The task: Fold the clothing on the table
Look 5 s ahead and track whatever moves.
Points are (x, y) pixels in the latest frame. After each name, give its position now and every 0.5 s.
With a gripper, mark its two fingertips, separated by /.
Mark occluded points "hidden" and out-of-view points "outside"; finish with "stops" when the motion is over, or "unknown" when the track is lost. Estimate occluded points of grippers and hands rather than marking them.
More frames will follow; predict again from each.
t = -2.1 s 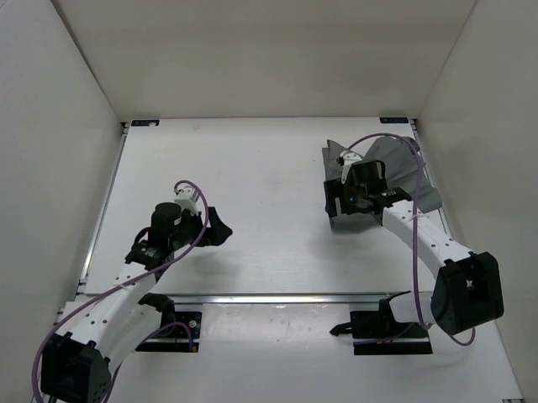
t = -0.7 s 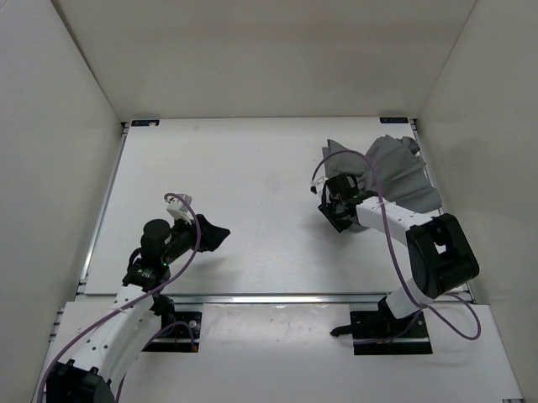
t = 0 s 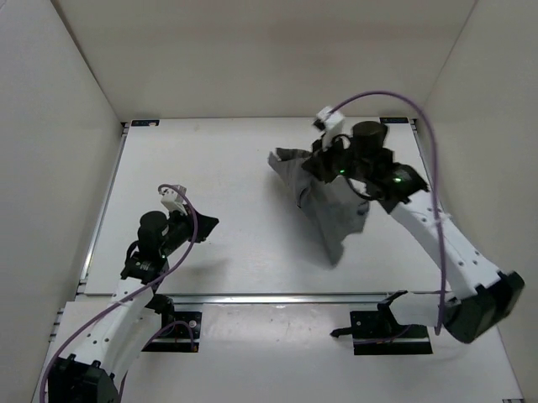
grey pleated skirt: (326, 198) (313, 213) (326, 236) (326, 236) (326, 236) (317, 226) (304, 211) (281, 191) (285, 198) (289, 154) (282, 150)
robot's left gripper: (217, 219)/(218, 219) (217, 202)/(217, 202) (251, 190)/(258, 190) (281, 163)/(293, 163) (284, 172)/(298, 171) (301, 172)/(301, 172) (263, 168)/(263, 168) (218, 142)/(218, 143) (215, 153)/(215, 153) (219, 104)/(220, 104) (218, 131)/(219, 131)
robot's right gripper: (303, 164)/(303, 164) (360, 187)/(360, 187) (354, 215)/(354, 215) (350, 221)/(350, 221) (348, 220)/(348, 220) (348, 222)/(348, 222) (363, 194)/(363, 194) (355, 178)/(355, 178) (353, 183)/(353, 183) (350, 107)/(350, 107) (337, 140)/(337, 140)

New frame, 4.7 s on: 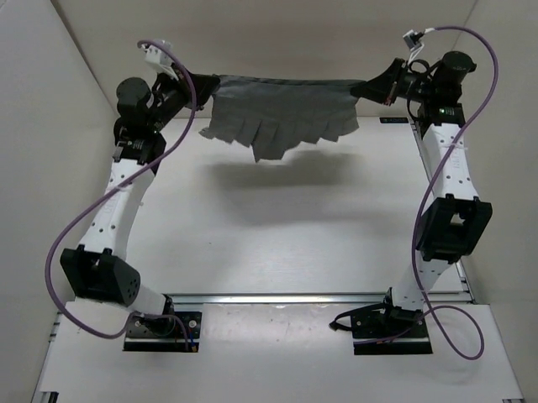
grey pleated skirt: (283, 111) (280, 183) (280, 216) (281, 202) (287, 193) (288, 191) (290, 191) (292, 194) stops
robot's left gripper: (215, 78)/(216, 78) (218, 202)/(219, 202) (218, 224)/(218, 224) (218, 174)/(219, 174) (216, 164)/(231, 158) (213, 174)/(228, 170) (221, 197)/(235, 195) (222, 204)/(235, 202) (221, 210)/(235, 207) (210, 207)/(225, 203) (214, 208)/(227, 203)
robot's right gripper: (352, 91)/(352, 91) (325, 211)/(325, 211) (335, 235)/(335, 235) (324, 172)/(324, 172) (322, 159)/(324, 159) (334, 166)/(342, 167) (341, 183)/(349, 184) (345, 202)/(345, 202) (350, 200)/(354, 201) (363, 196)/(369, 198) (368, 201)/(375, 204)

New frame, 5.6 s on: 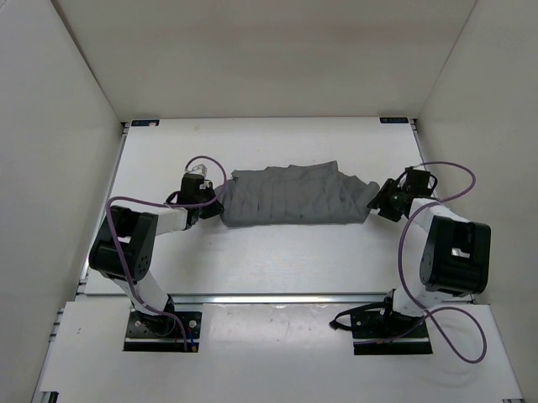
grey pleated skirt: (294, 196) (294, 196) (301, 199) (295, 203) (277, 207) (270, 213) (265, 216) stops
robot's left gripper: (223, 208)/(223, 208) (224, 208)/(224, 208) (230, 213)/(230, 213) (232, 225)/(233, 225) (231, 227)/(232, 227) (231, 227)/(231, 227) (231, 227)/(231, 227) (229, 228)/(229, 228) stops
robot's right gripper: (369, 205)/(377, 211) (366, 204)/(367, 205) (371, 201)/(371, 201) (352, 186)/(352, 186) (275, 191)/(275, 191) (242, 213)/(242, 213) (232, 231)/(232, 231) (228, 238)/(228, 238) (234, 237)/(238, 235) (255, 232)/(263, 227) (263, 227)/(271, 222)

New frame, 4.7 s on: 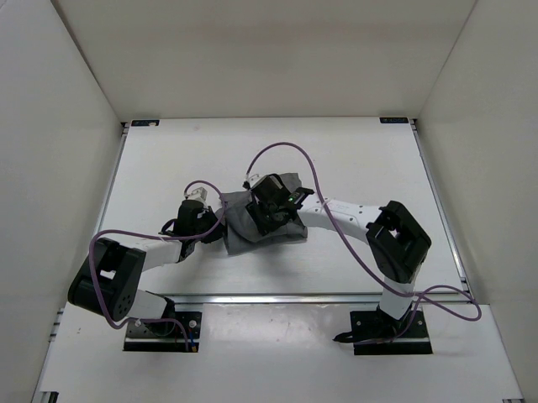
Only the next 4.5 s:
robot's left gripper: (227, 230)/(227, 230) (227, 230)/(227, 230) (227, 230)/(227, 230) (227, 230)/(228, 230) (227, 230)/(228, 230) (227, 230)/(228, 230) (213, 218)/(218, 216) (206, 215)/(211, 213) (205, 226)/(227, 221) (203, 228)/(227, 225)
robot's right gripper: (260, 230)/(267, 225) (263, 223)/(270, 219) (266, 228)/(273, 223) (268, 228)/(268, 228) (252, 228)/(252, 228) (248, 241)/(248, 241) (247, 246)/(247, 246) (245, 235)/(252, 229) (288, 218)/(300, 213) (290, 219)/(301, 214)

